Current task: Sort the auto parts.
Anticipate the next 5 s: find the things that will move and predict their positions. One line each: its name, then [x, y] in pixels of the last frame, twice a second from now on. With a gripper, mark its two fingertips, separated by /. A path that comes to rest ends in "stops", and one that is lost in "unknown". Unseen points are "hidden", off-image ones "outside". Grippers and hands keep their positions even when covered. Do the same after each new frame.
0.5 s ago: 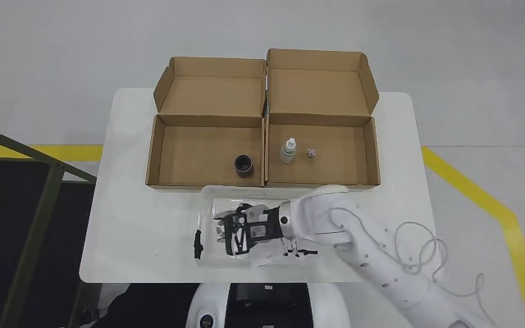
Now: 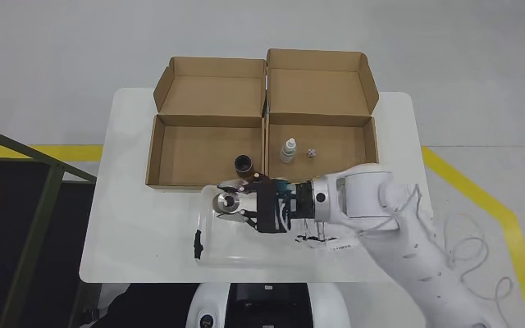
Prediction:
silver metal cylindrical part: [226, 203] [249, 182] [273, 162] [266, 159] [242, 167] [230, 168] hidden hidden hidden [219, 166] [219, 166]
robot's right gripper: [219, 215]/[219, 189] [255, 173]/[258, 143] [283, 164]/[286, 132] [255, 169]/[258, 143] [232, 179]/[235, 157] [221, 177]/[225, 158] [213, 172]/[217, 155] [208, 171]/[212, 155] [207, 169]/[211, 153] [207, 171]/[212, 155] [202, 170]/[208, 146]

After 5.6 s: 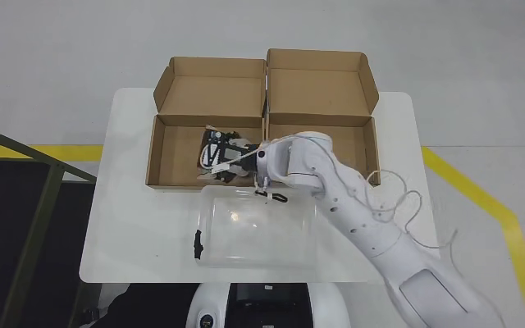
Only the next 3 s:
robot's right gripper: [199, 181]/[210, 130] [240, 188]/[258, 125] [297, 185]/[323, 126] [355, 181]/[393, 136] [393, 197]/[438, 158] [403, 200]/[452, 161] [403, 200]/[452, 161]

